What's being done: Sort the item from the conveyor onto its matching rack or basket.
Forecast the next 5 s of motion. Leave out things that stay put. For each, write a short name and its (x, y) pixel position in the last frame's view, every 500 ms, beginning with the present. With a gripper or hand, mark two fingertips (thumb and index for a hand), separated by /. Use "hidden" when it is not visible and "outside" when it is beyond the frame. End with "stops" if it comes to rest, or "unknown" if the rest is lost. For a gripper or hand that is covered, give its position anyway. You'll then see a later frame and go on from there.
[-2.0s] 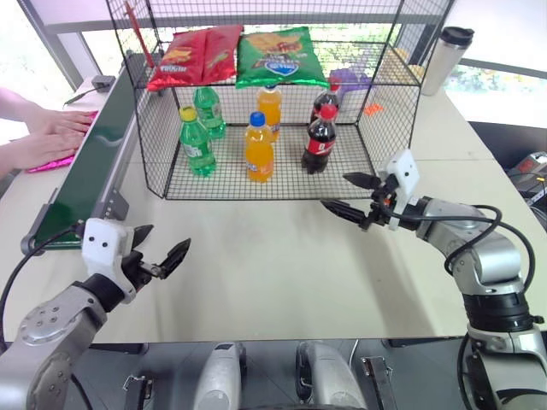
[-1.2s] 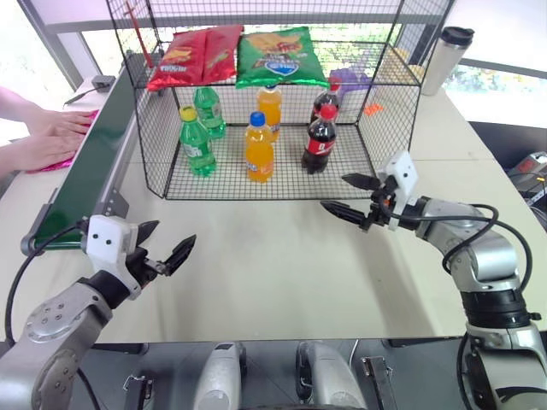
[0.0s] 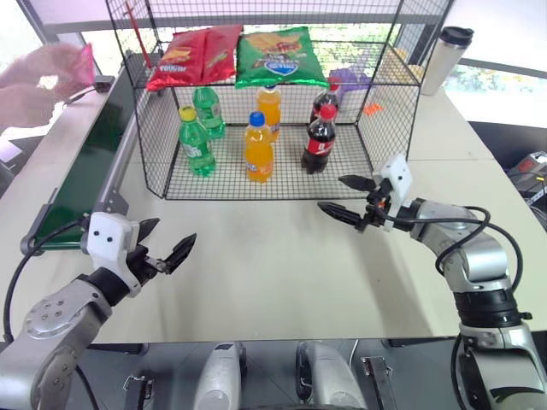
pink snack bag: (72, 70) (122, 84) (112, 106) (97, 132) (81, 167) (79, 190) (76, 188) (30, 156) (62, 151) (138, 80) (178, 90)
left gripper: (160, 218)/(197, 233) (156, 218)/(193, 233) (112, 208)/(144, 221) (21, 186)/(2, 193) (35, 179)/(17, 198) (49, 179)/(36, 202) (55, 193)/(49, 203) outside outside (136, 65)/(145, 75) (178, 75)/(185, 83)
right gripper: (338, 179)/(317, 203) (336, 179)/(315, 203) (318, 171)/(300, 199) (270, 167)/(260, 205) (276, 175)/(266, 216) (280, 169)/(269, 209) (284, 166)/(271, 206) (289, 161)/(277, 198) (299, 141)/(282, 174) (278, 158)/(254, 192) (246, 113)/(209, 145)
hand on the left: (75, 77)/(88, 58) (125, 65)/(141, 46) outside outside outside outside outside outside outside outside outside
hand on the right: (56, 87)/(72, 92) (106, 82)/(120, 91) (26, 101)/(36, 109) outside outside outside outside outside outside outside outside

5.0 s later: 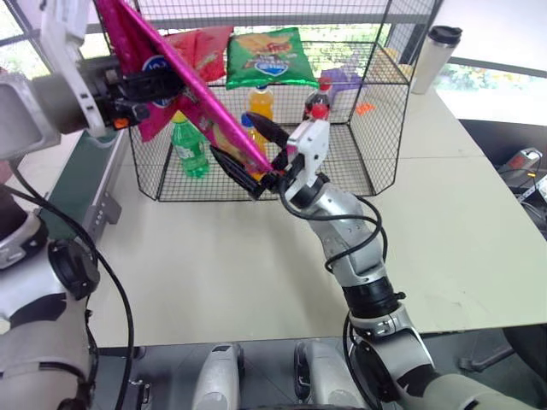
pink snack bag: (178, 90) (180, 96) (227, 89) (376, 51) (376, 41) (359, 45) (341, 61) (335, 65) (347, 52) (349, 56) (338, 62)
left gripper: (178, 75)/(185, 83) (175, 85)/(182, 93) (120, 83)/(142, 89) (184, 121)/(203, 132) (216, 147)/(237, 161) (211, 152)/(238, 166) (212, 155)/(238, 170) (210, 159)/(237, 173) (209, 162)/(234, 177) (211, 162)/(237, 177) (209, 168)/(233, 181)
right gripper: (246, 113)/(209, 145) (232, 130)/(220, 138) (270, 124)/(258, 132) (405, 79)/(393, 85) (385, 47)/(376, 56) (366, 49)/(359, 58) (357, 58)/(350, 68) (354, 61)/(346, 73) (359, 56)/(351, 67) (356, 59)/(349, 71) (359, 58)/(338, 100)

